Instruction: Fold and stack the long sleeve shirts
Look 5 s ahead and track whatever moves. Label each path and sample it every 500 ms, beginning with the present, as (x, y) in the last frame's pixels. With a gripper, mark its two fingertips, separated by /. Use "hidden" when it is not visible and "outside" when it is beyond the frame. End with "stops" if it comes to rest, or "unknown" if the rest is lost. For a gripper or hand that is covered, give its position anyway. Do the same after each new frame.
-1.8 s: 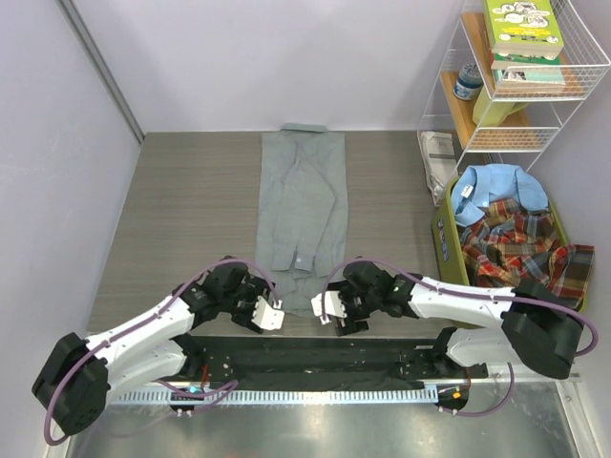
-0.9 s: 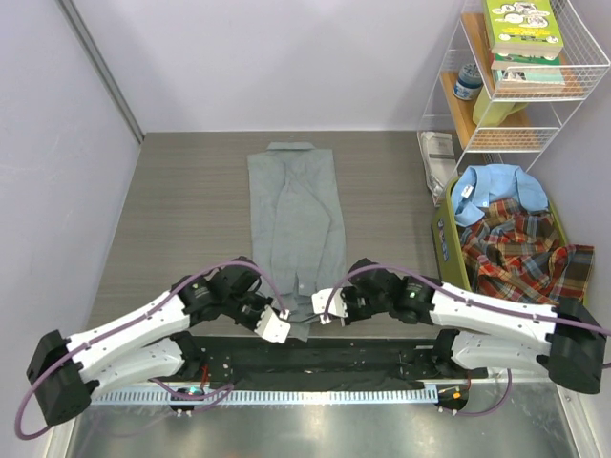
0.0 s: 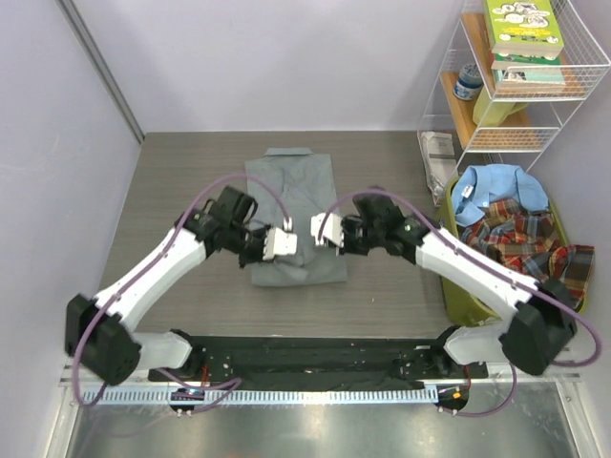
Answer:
grey long sleeve shirt: (296, 220) (299, 214) (299, 214) (299, 214) (300, 213) (306, 224) (307, 228) stops
robot's left gripper: (273, 261)/(273, 262) (272, 220)/(272, 220) (271, 222)/(272, 223) (248, 194)/(258, 205) (275, 240)/(286, 241) (273, 254)/(284, 254) (279, 278)/(288, 274) (279, 281)/(286, 275) (284, 237)/(292, 232) (268, 228)/(280, 231) (277, 290)/(276, 311)
robot's right gripper: (338, 243)/(338, 243) (328, 207)/(328, 207) (327, 209)/(327, 209) (337, 198)/(344, 184) (319, 235)/(325, 232) (324, 264)/(331, 263) (309, 291)/(315, 290) (329, 287)/(334, 287) (328, 239)/(333, 239) (330, 239)/(335, 239) (307, 242)/(311, 241)

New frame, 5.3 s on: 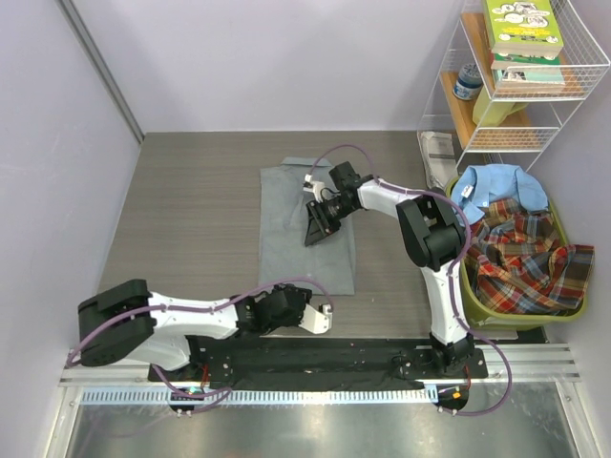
grey long sleeve shirt: (307, 229) (305, 238) (302, 272) (302, 261) (300, 264) (300, 276) (301, 287) (301, 287) (301, 286) (301, 283) (300, 278)
robot's left gripper: (291, 285)/(290, 301) (304, 293)/(304, 293) (288, 317)/(288, 317) (293, 254)/(293, 254) (290, 261)/(290, 261) (290, 278)/(290, 284) (294, 272)/(294, 287) (294, 277)/(293, 288) (292, 278)/(292, 278) (292, 256)/(292, 256) (293, 247)/(293, 248)
robot's right gripper: (306, 245)/(310, 243) (305, 258)/(309, 255) (305, 213)/(311, 209) (303, 228)/(308, 225) (305, 232)/(309, 230) (310, 240)/(314, 238) (305, 241)/(309, 239) (305, 245)/(309, 243) stops

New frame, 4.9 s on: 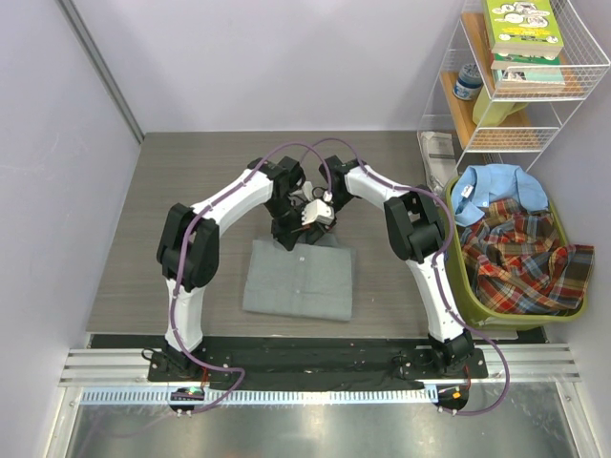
grey long sleeve shirt: (300, 279) (300, 277) (301, 273) (303, 271) (304, 270) (304, 270) (304, 270) (304, 270) (308, 268) (319, 262) (320, 258)
robot's left gripper: (292, 249)/(292, 249) (294, 246)/(294, 246) (297, 241)/(297, 241) (298, 234)/(298, 235) (296, 225)/(297, 237) (264, 215)/(273, 227) (271, 224)/(277, 230) (272, 228)/(276, 233) (278, 228)/(278, 228) (289, 223)/(289, 223) (300, 218)/(300, 218)
robot's right gripper: (307, 246)/(310, 243) (309, 245)/(311, 243) (309, 245)/(312, 242) (311, 243)/(314, 240) (324, 225)/(331, 219) (338, 233)/(346, 226) (342, 242)/(346, 238) (345, 241)/(345, 241) (351, 238)/(351, 238) (362, 234)/(362, 234) (359, 236)/(359, 236)

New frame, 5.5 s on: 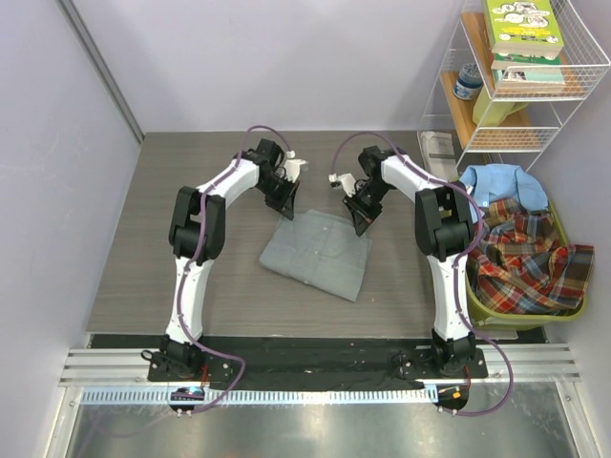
grey long sleeve shirt: (317, 254) (323, 248) (326, 245) (322, 241) (319, 238) (318, 237) (318, 236) (319, 236) (320, 236) (320, 250) (318, 250)
robot's left gripper: (292, 218)/(292, 218) (290, 219)/(291, 219) (288, 211)/(288, 211) (275, 205)/(281, 206) (263, 202)/(282, 209) (296, 254)/(307, 253) (284, 247)/(298, 239) (284, 245)/(298, 247) (299, 245)/(314, 237) (294, 242)/(309, 241) (284, 235)/(300, 231)
robot's right gripper: (359, 234)/(359, 234) (363, 217)/(363, 217) (360, 217)/(360, 217) (356, 212)/(361, 207) (347, 197)/(366, 191) (320, 260)/(334, 258) (328, 255)/(341, 256) (336, 254)/(349, 247) (327, 245)/(338, 246) (330, 236)/(341, 232) (332, 228)/(338, 226)

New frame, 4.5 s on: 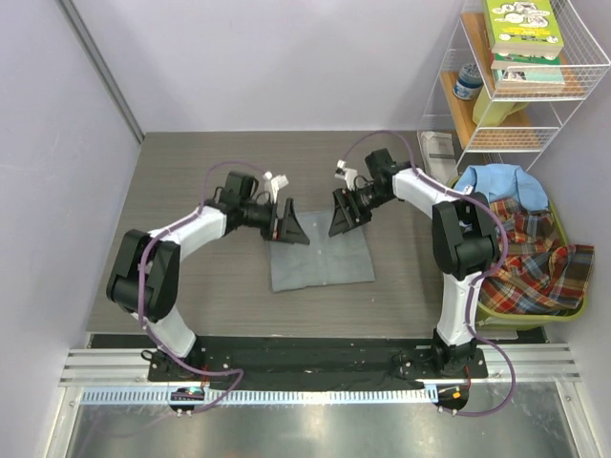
grey long sleeve shirt: (320, 251) (318, 250) (323, 253) (326, 255) (326, 255) (326, 255) (299, 235) (234, 187) (239, 205) (243, 211) (249, 217)
robot's left gripper: (294, 242)/(309, 241) (284, 235)/(300, 232) (259, 245)/(278, 241) (273, 236)/(287, 232) (288, 245)/(297, 238) (300, 245)/(307, 237) (301, 242)/(301, 242) (222, 170)/(224, 170) (259, 225)/(260, 226) (299, 221)/(319, 244) (222, 202)/(231, 226)
robot's right gripper: (330, 235)/(341, 232) (332, 228)/(338, 226) (313, 220)/(317, 217) (329, 244)/(332, 242) (332, 251)/(334, 250) (331, 251)/(334, 250) (328, 250)/(336, 246) (345, 231)/(358, 227) (347, 237)/(361, 234) (357, 235)/(371, 234) (356, 234)/(369, 233)

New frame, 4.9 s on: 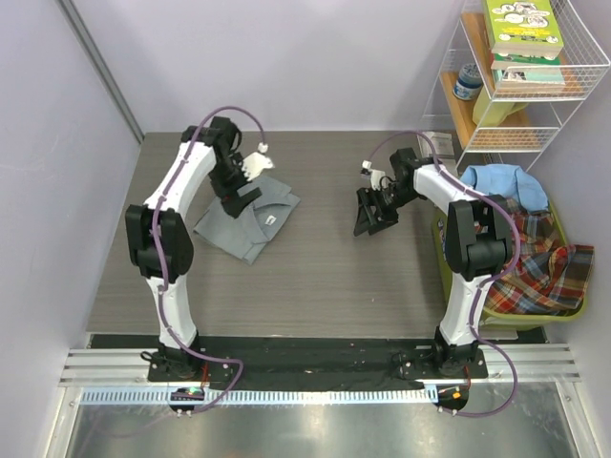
grey long sleeve shirt: (246, 216) (261, 222) (331, 235) (333, 236) (335, 237) (324, 235) (253, 209) (193, 193) (188, 194) (188, 190) (190, 176)
robot's left gripper: (228, 193)/(240, 217) (240, 239)/(248, 264) (299, 208)/(317, 224) (284, 240)/(305, 251) (282, 236)/(300, 243) (324, 250)/(349, 266) (281, 224)/(308, 235) (180, 205)/(202, 218) (174, 202)/(200, 211) (186, 227)/(215, 226) (181, 203)/(210, 202)
robot's right gripper: (355, 234)/(369, 233) (363, 231)/(377, 231) (375, 211)/(387, 211) (374, 248)/(379, 247) (380, 260)/(382, 260) (369, 256)/(378, 255) (372, 247)/(386, 244) (372, 240)/(387, 238) (371, 232)/(385, 230) stops

